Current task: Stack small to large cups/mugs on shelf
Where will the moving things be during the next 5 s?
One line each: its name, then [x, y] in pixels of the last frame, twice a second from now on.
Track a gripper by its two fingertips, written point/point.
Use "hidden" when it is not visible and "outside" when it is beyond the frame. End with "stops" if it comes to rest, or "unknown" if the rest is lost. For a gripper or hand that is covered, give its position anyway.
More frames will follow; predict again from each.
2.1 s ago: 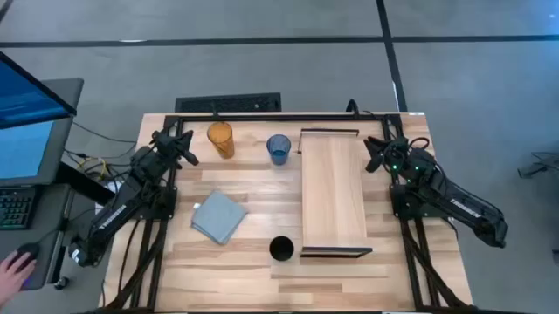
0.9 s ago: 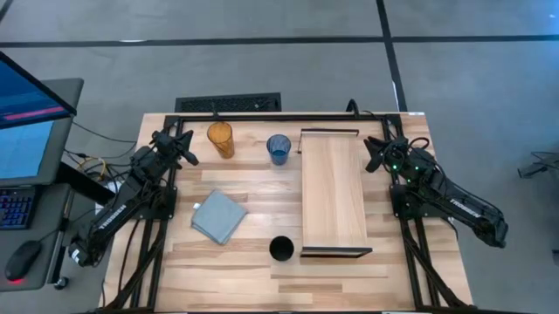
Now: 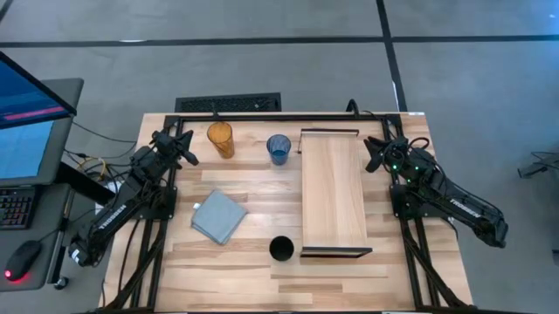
robot's right gripper: [363, 140]/[368, 137] [363, 140]/[368, 137] [363, 140]/[368, 137] [363, 140]/[368, 137] [363, 140]/[368, 137] [368, 132]/[372, 129] [384, 97]/[390, 91] [327, 90]/[331, 82] [289, 123]/[290, 114] [284, 149]/[283, 142] [281, 155]/[281, 148]

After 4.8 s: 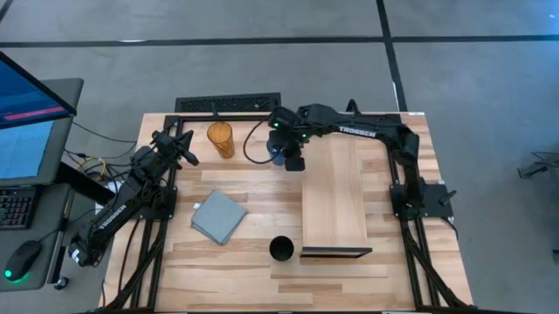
blue translucent cup: [279, 149] [279, 149] [279, 149] hidden hidden [296, 148] [302, 173] hidden hidden hidden hidden
robot's right gripper: [283, 156]/[282, 148] [278, 157]/[278, 150] [280, 163]/[279, 156] [279, 158]/[279, 157] [279, 145]/[279, 145] [290, 143]/[290, 143] [305, 179]/[305, 178] [316, 220]/[317, 219] [320, 227]/[320, 227] [335, 223]/[335, 222] [335, 228]/[337, 226]

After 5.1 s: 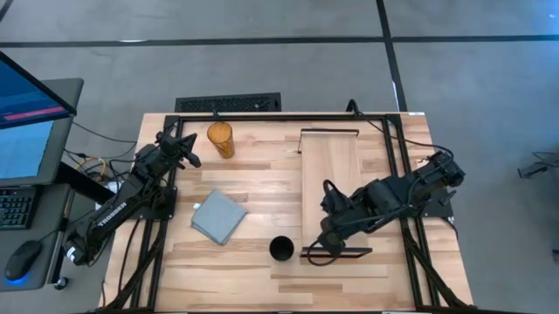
robot's right gripper: [335, 228]/[337, 225] [335, 229]/[338, 226] [335, 229]/[338, 225] [333, 230]/[339, 223] [325, 225]/[332, 214] [298, 221]/[300, 206] [283, 204]/[285, 189] [282, 226]/[280, 213] [283, 236]/[279, 223] [283, 243]/[280, 231] [281, 238]/[281, 234]

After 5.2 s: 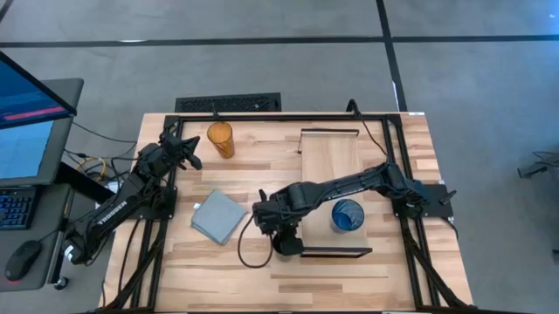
dark gray cup: [284, 244] [278, 216] [284, 178] [299, 165] [311, 167] [323, 170] [332, 176] [341, 184] stops
robot's right gripper: [281, 234]/[281, 234] [275, 204]/[275, 203] [282, 162]/[282, 162] [312, 152]/[312, 152] [313, 156]/[313, 156] [330, 155]/[330, 155] [351, 166]/[351, 166] [351, 174]/[351, 174] stops

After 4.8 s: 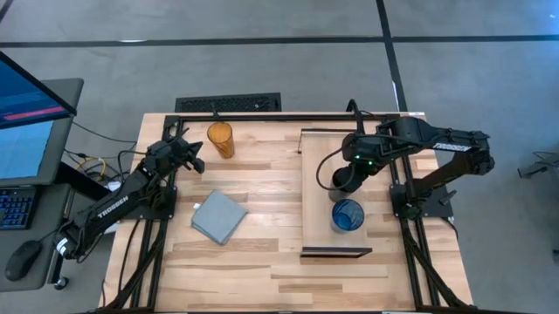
robot's left gripper: [203, 143]/[203, 143] [203, 143]/[203, 143] [203, 143]/[203, 143] [203, 143]/[203, 143] [203, 142]/[203, 142] [202, 133]/[202, 133] [198, 123]/[198, 123] [202, 125]/[202, 125] [200, 120]/[200, 120] [205, 114]/[205, 114] [206, 115]/[206, 115]
robot's right gripper: [350, 175]/[353, 173] [350, 175]/[353, 173] [348, 179]/[354, 174] [345, 174]/[353, 166] [348, 129]/[356, 120] [367, 90]/[375, 79] [381, 94]/[387, 83] [382, 110]/[390, 102] [382, 117]/[389, 110] stops

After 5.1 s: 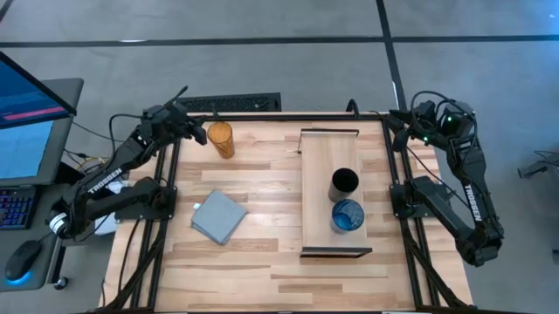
amber translucent cup: [221, 140] [221, 140] [221, 140] [221, 140] [221, 140] [226, 140] [244, 139] [267, 140] [277, 142] [279, 146] [274, 154]
robot's left gripper: [206, 115]/[206, 115] [204, 114]/[208, 116] [210, 117]/[214, 118] [209, 116]/[214, 117] [213, 126]/[217, 127] [215, 130]/[217, 131] [239, 128]/[239, 128] [255, 127]/[255, 127] [274, 126]/[274, 126] [272, 131]/[272, 131] [270, 140]/[271, 140]

